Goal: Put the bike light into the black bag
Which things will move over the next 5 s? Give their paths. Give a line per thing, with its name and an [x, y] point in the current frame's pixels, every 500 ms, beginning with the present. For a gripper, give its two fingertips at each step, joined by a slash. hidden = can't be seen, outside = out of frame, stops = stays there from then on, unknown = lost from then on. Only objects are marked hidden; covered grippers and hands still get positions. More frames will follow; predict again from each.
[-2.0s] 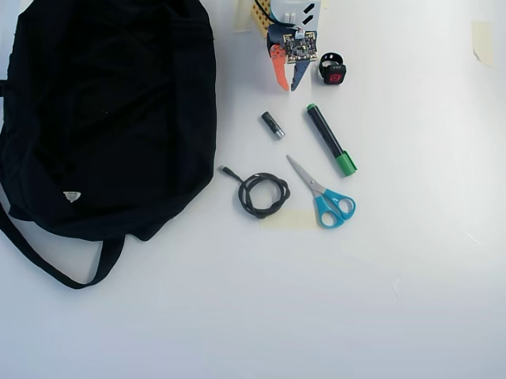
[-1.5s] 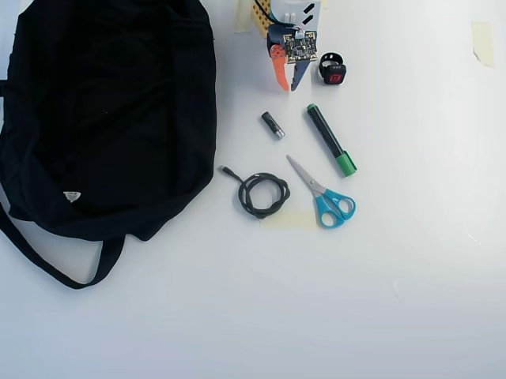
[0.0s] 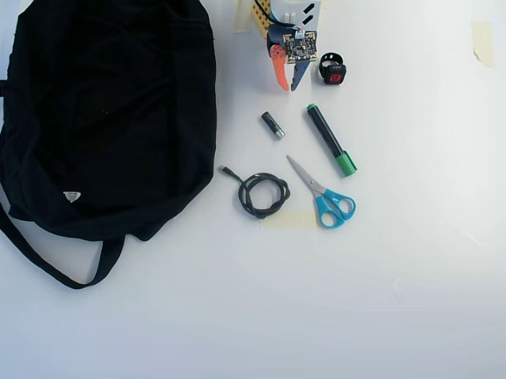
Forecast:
robot gripper: [288, 90]/[293, 90] [288, 91]/[293, 91] [306, 95]/[311, 95] [336, 142]/[345, 143] [339, 211]/[349, 212] [321, 246]/[332, 248] [313, 212]/[323, 212] [317, 139]/[325, 138] [320, 120]/[327, 118] [322, 100]/[327, 96] [304, 72]/[309, 66]

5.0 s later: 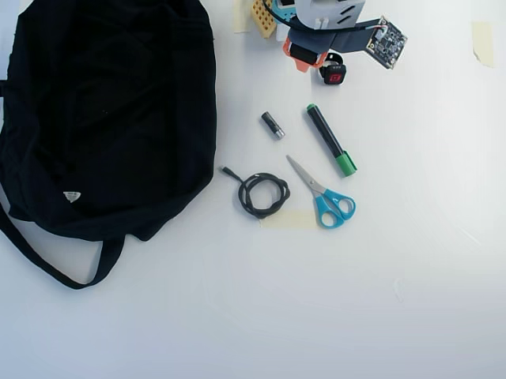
robot gripper: [304, 72]/[309, 66] [306, 68]/[309, 61] [320, 71]/[323, 63] [327, 92]/[330, 63] [327, 108]/[333, 62] [340, 100]/[344, 58] [335, 100]/[340, 60] [335, 102]/[338, 63] [330, 108]/[333, 68] [326, 106]/[330, 67] [327, 90]/[330, 67]

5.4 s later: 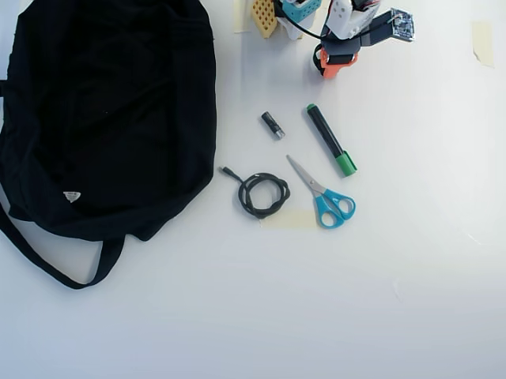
black and red bike light: [327, 61] [327, 72] [327, 84] [290, 92] [197, 95] [126, 67] [111, 61] stops
robot gripper: [327, 78]/[330, 66] [319, 88]/[328, 78] [311, 97]/[325, 89] [271, 98]/[288, 96] [180, 87]/[200, 97] [115, 57]/[126, 71] [118, 77]/[170, 113] [270, 105]/[289, 114] [301, 93]/[308, 94] [293, 93]/[299, 94] [291, 93]/[296, 93]

